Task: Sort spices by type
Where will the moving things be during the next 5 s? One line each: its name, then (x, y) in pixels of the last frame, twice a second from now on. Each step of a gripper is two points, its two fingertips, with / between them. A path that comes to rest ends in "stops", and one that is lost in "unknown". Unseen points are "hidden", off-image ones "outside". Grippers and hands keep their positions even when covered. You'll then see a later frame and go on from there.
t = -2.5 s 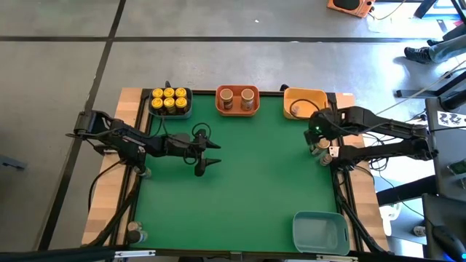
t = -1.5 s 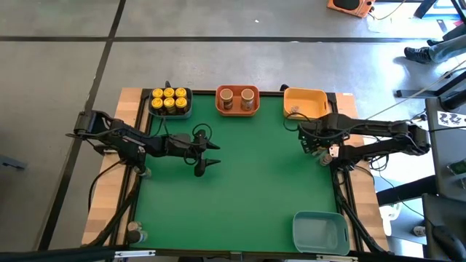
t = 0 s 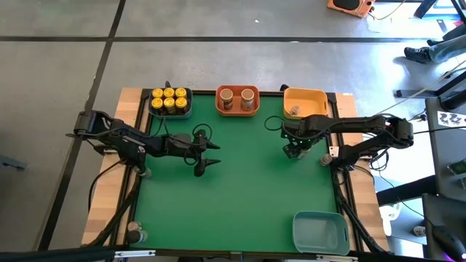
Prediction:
large tan-lidded spice jar: (302, 149) (281, 136) (254, 125) (241, 116) (240, 112) (238, 108) stops
robot's left gripper: (220, 149)/(220, 161) (220, 149)/(220, 161) (220, 149)/(220, 161) (220, 145)/(221, 158) (218, 137)/(221, 149) stops
robot's right gripper: (294, 151)/(304, 144) (276, 139)/(285, 132) (252, 127)/(259, 117) (241, 116)/(247, 104) (237, 107)/(242, 95) (237, 112)/(242, 100) (231, 113)/(237, 102) (229, 109)/(234, 98) (235, 105)/(241, 93) (236, 107)/(242, 96) (234, 110)/(241, 97)

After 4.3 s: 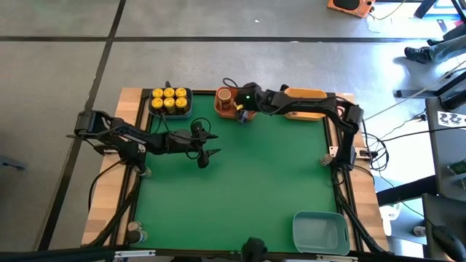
robot's right gripper: (234, 107)/(240, 95) (234, 108)/(240, 97) (240, 109)/(247, 95) (269, 123)/(277, 108) (305, 151)/(312, 136) (324, 165)/(331, 151) (328, 164)/(330, 149) (327, 159)/(328, 152) (315, 155)/(315, 148) (304, 154)/(305, 145) (303, 153)/(304, 138)

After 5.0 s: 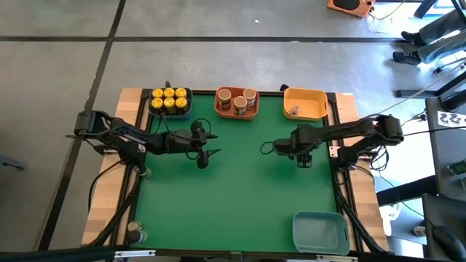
robot's right gripper: (303, 153)/(304, 138) (301, 156)/(303, 142) (301, 158)/(302, 144) (299, 155)/(300, 146) (298, 151)/(299, 144) (298, 137)/(300, 132) (307, 139)/(310, 132) (301, 146)/(305, 137) (300, 146)/(304, 138) (296, 147)/(301, 134) (296, 145)/(300, 137)

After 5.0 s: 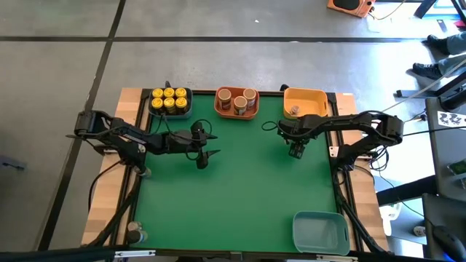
robot's left gripper: (218, 138)/(220, 151) (218, 138)/(220, 150) (218, 138)/(220, 150) (218, 138)/(220, 150) (218, 138)/(220, 150) (218, 138)/(220, 150) (221, 134)/(223, 147) (181, 130)/(186, 141) (171, 131)/(177, 142) (171, 131)/(178, 142) (164, 136)/(170, 147)
robot's right gripper: (296, 145)/(300, 137) (295, 140)/(299, 132) (299, 107)/(305, 100) (294, 98)/(301, 95) (292, 101)/(301, 97) (298, 94)/(308, 89) (280, 105)/(288, 97) (264, 122)/(271, 113) (260, 126)/(267, 117) (258, 128)/(264, 119) (257, 130)/(262, 121)

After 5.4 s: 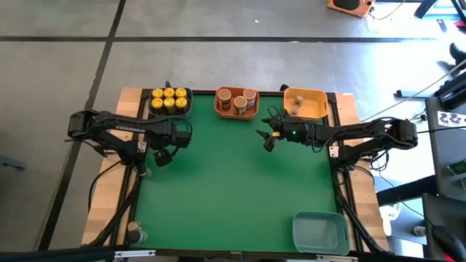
robot's left gripper: (153, 141)/(157, 153) (152, 141)/(157, 152) (152, 146)/(156, 153) (158, 145)/(161, 153) (166, 144)/(169, 152) (191, 145)/(193, 153) (212, 147)/(213, 155) (219, 146)/(220, 158) (206, 149)/(207, 161) (202, 151)/(205, 163) (209, 148)/(211, 160)
robot's right gripper: (256, 129)/(261, 120) (254, 130)/(259, 120) (254, 130)/(259, 120) (254, 130)/(259, 120) (254, 131)/(259, 121) (254, 132)/(259, 121) (255, 134)/(260, 123) (256, 136)/(260, 126) (255, 136)/(259, 126) (241, 136)/(245, 126) (220, 145)/(223, 134)

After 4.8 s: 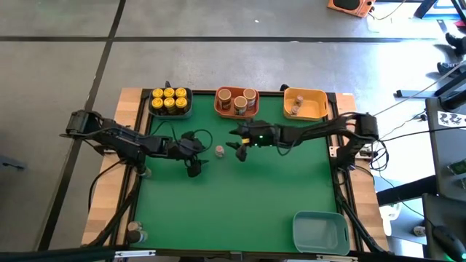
small pink-capped spice shaker: (219, 151) (219, 151) (219, 151) (219, 150) (220, 150) (221, 148) (243, 132) hidden hidden hidden hidden
robot's left gripper: (206, 149)/(208, 161) (209, 147)/(211, 159) (209, 148)/(212, 159) (209, 147)/(212, 159) (210, 147)/(212, 159) (210, 147)/(212, 159) (210, 146)/(212, 158) (203, 140)/(207, 152) stops
robot's right gripper: (226, 143)/(229, 133) (218, 148)/(221, 137) (215, 150)/(219, 140) (216, 152)/(219, 142) (216, 153)/(219, 143) (216, 150)/(219, 143) (238, 137)/(241, 129) (276, 111)/(283, 106) (301, 104)/(309, 101) (305, 109)/(313, 108) (304, 110)/(314, 108)

